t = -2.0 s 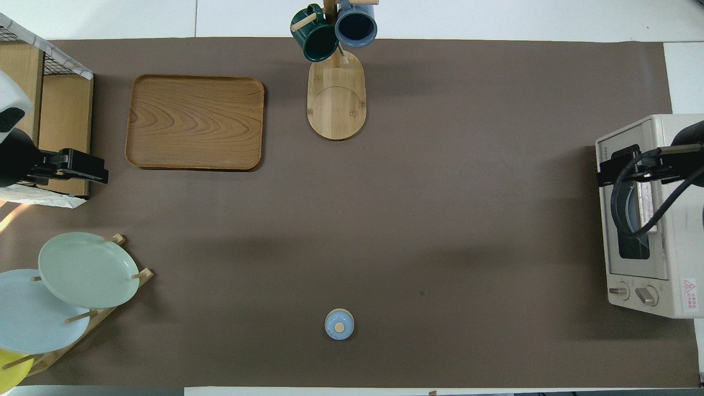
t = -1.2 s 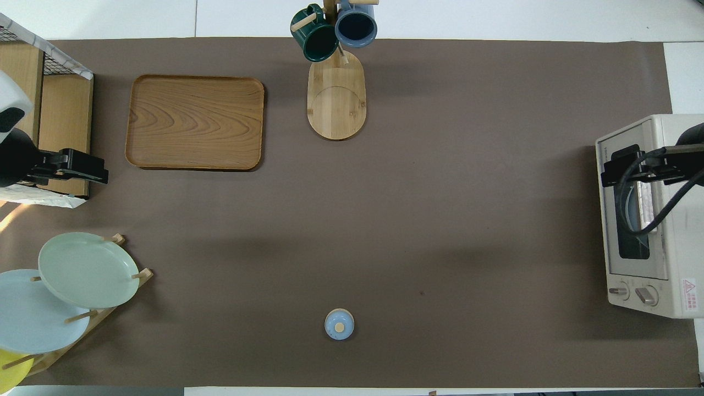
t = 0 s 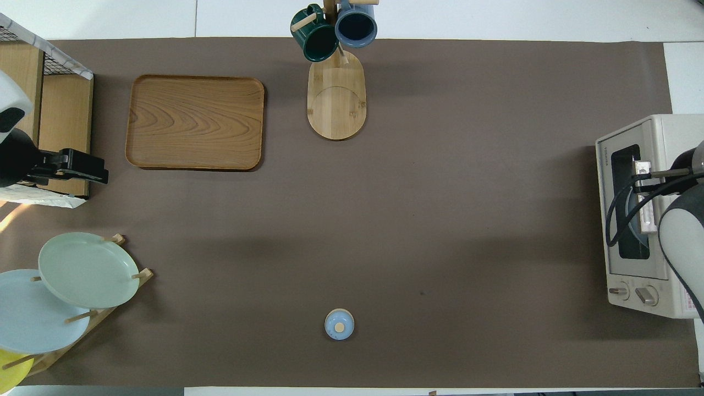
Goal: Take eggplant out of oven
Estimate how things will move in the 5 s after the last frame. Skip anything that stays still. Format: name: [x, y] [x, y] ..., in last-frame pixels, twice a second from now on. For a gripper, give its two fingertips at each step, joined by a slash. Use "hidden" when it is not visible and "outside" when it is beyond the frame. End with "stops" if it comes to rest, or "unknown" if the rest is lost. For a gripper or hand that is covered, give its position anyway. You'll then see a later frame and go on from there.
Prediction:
toaster oven door: [631, 201] [631, 201] [631, 201] [631, 201] [613, 202] [588, 204] [575, 206] stops
robot's right gripper: [649, 190]/[648, 190] [658, 194]/[658, 194] [653, 197]/[653, 197] [646, 199]/[646, 199] [612, 200]/[612, 200] [558, 197]/[557, 197] [534, 198]/[534, 198] [517, 197]/[517, 197] [544, 191]/[531, 191] [601, 206]/[575, 206] [596, 202]/[575, 202]

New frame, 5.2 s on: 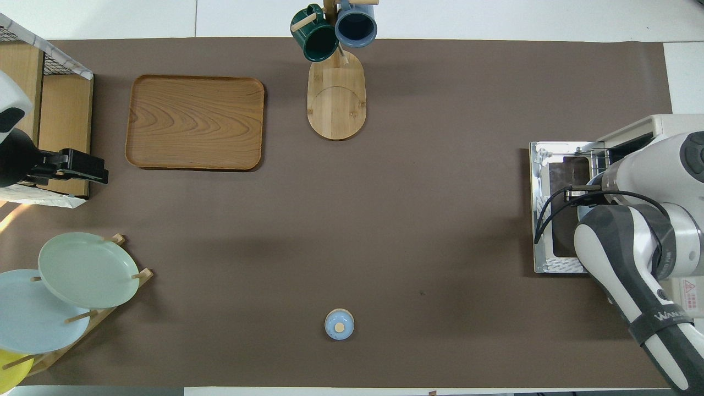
light blue plate: [624, 210] [622, 208] [584, 206] [477, 209] [364, 209] [351, 207] [345, 210] stops
dark purple eggplant: hidden hidden hidden hidden [380, 214] hidden hidden [360, 213] stops
robot's left gripper: [101, 176]/[44, 178] [101, 176]/[44, 178] [101, 176]/[44, 178] [101, 176]/[44, 178] [101, 176]/[44, 178] [101, 176]/[44, 178] [101, 176]/[44, 178] [100, 179]/[43, 181] [116, 182]/[59, 183] [248, 182]/[199, 186] [354, 202]/[313, 199]
robot's right gripper: [590, 202]/[574, 202] [584, 207]/[574, 207] [562, 206]/[561, 206] [419, 205]/[418, 205] [324, 210]/[323, 210] [309, 211]/[308, 211] [319, 198]/[314, 198] [464, 185]/[464, 185] [517, 198]/[517, 198] [524, 204]/[524, 204] [528, 205]/[528, 205]

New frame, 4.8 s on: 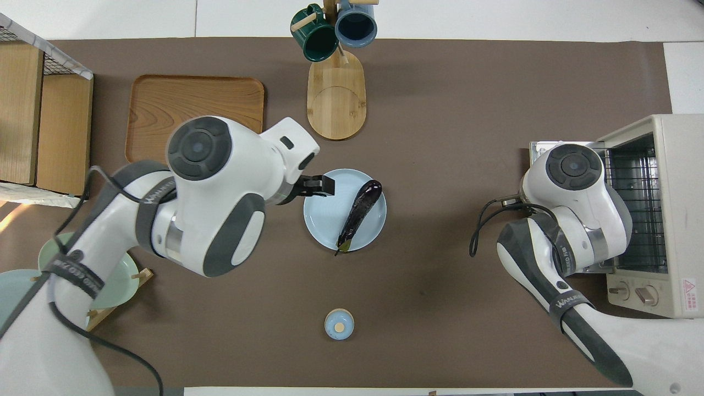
toaster oven door: [570, 207] [579, 205] [615, 202] [627, 202] stops
dark purple eggplant: [360, 213] hidden [360, 213] [360, 213] [357, 213] [329, 195] [254, 151] [192, 134] stops
robot's left gripper: [320, 188]/[277, 188] [376, 223]/[337, 211] [373, 224]/[337, 210] [372, 222]/[338, 209] [359, 217]/[346, 212] [347, 205]/[333, 201] [264, 156]/[249, 156] [194, 137]/[180, 139] [192, 131]/[179, 132] [196, 129]/[172, 132] [168, 110]/[130, 116]
robot's right gripper: [526, 205]/[526, 205] [554, 195]/[554, 195] [622, 191]/[621, 191] [639, 202]/[638, 202] [657, 210]/[641, 214] [679, 193]/[626, 206] [668, 182]/[615, 195] [661, 179]/[608, 192] [659, 179]/[606, 192] [669, 177]/[615, 189] [674, 176]/[619, 188]

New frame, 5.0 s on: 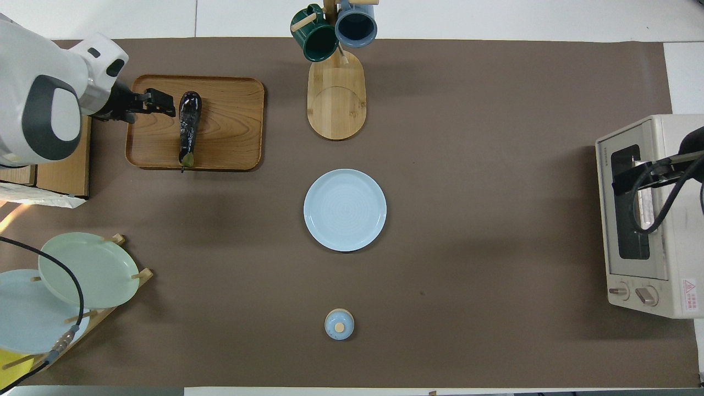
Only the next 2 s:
robot's left gripper: [166, 109]/[127, 116] [102, 129]/[51, 137] [76, 182]/[16, 190] [95, 188]/[37, 196] [91, 183]/[32, 190]

